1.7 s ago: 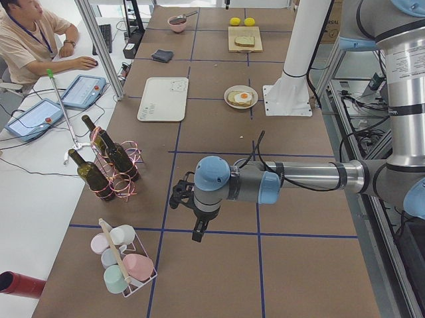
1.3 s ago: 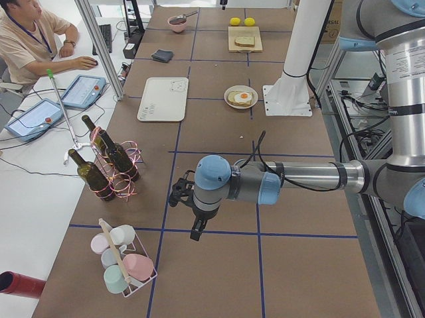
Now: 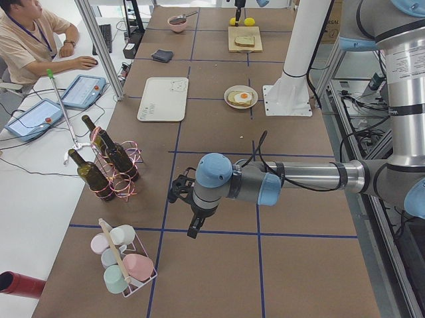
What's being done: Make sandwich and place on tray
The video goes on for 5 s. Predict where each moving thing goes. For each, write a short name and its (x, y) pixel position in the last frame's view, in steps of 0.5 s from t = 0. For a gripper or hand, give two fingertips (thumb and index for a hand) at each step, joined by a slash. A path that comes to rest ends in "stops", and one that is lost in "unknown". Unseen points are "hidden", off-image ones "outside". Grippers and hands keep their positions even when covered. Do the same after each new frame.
plain bread slice: (244, 41) (244, 41) (244, 41) (245, 42) (245, 43) (246, 43) (241, 54) (236, 66) (237, 79) (239, 91) (239, 93)
robot's left gripper: (194, 233)/(205, 210) (194, 232)/(205, 210) (193, 232)/(204, 210) (192, 232)/(204, 210) (192, 232)/(204, 210) (193, 233)/(205, 211) (196, 235)/(206, 213) (197, 239)/(208, 216) (199, 242)/(208, 219) stops
robot's right gripper: (236, 29)/(236, 27) (239, 34)/(239, 32) (241, 39)/(241, 37) (242, 40)/(242, 39) (242, 39)/(242, 39) (243, 38)/(243, 38) (234, 43)/(234, 43) (231, 57)/(231, 57) (236, 77)/(236, 77) (237, 84)/(237, 84) (237, 87)/(238, 87)

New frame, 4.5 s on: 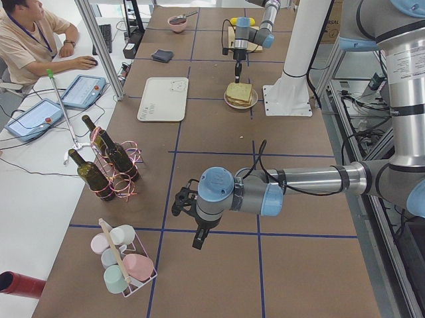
robot's left gripper: (199, 243)/(209, 220) (199, 243)/(209, 220) (192, 236)/(204, 214) (165, 203)/(185, 189) (176, 167)/(193, 153) (196, 130)/(207, 115) (218, 115)/(221, 101) (230, 109)/(230, 103) (234, 109)/(234, 103) (237, 110)/(237, 104) (239, 109)/(239, 106)
robot's right gripper: (237, 84)/(237, 84) (238, 87)/(238, 87) (227, 82)/(228, 79) (207, 56)/(208, 51) (206, 31)/(205, 25) (218, 15)/(216, 8) (225, 9)/(225, 3) stops

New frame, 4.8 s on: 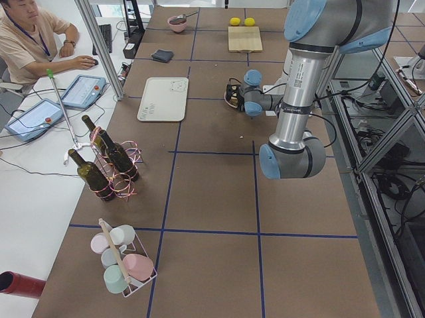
plain bread slice: (240, 94) (239, 93) (239, 93) (220, 93) (193, 93) (166, 93) (160, 94) stops
round white plate: (240, 97) (240, 96) (240, 95) (221, 95) (194, 95) (168, 95) (163, 96) stops
bread slice with egg topping: (240, 99) (239, 98) (239, 97) (220, 97) (194, 97) (167, 97) (162, 98) stops
hand on the right: (90, 58)/(97, 61) (90, 58)/(97, 61) (90, 58)/(97, 61) (90, 58)/(97, 61) (90, 58)/(97, 61) (90, 58)/(98, 62) (84, 55)/(91, 58) (76, 51)/(83, 54) stops
robot's left gripper: (238, 110)/(238, 105) (239, 110)/(239, 107) (239, 108)/(239, 107) (232, 101)/(232, 100) (194, 100)/(194, 99) (165, 104)/(165, 103) (162, 108)/(163, 104) (158, 115)/(164, 103) (172, 130)/(181, 117) (181, 180)/(190, 162) (197, 222)/(204, 200)

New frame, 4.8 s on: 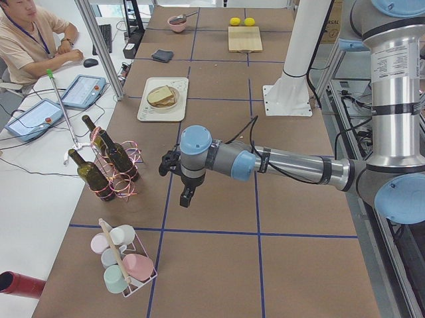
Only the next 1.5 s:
robot's left gripper: (187, 204)/(196, 184) (207, 234)/(213, 210) stops

